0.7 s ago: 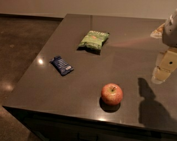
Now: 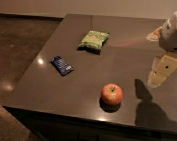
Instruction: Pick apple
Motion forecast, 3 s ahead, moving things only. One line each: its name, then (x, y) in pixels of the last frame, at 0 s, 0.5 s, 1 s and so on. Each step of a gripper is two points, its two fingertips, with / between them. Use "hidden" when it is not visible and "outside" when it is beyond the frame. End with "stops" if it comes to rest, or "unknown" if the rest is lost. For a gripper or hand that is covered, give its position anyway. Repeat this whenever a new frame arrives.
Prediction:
red apple: (112, 94) (112, 94) (112, 94) (112, 94) (112, 92) (113, 88) (114, 84)
robot gripper: (147, 38)/(151, 86) (133, 46)/(138, 94) (121, 55)/(129, 101) (111, 63)/(122, 108) (108, 67)/(118, 107) (108, 70)/(116, 101) (108, 73)/(115, 95)

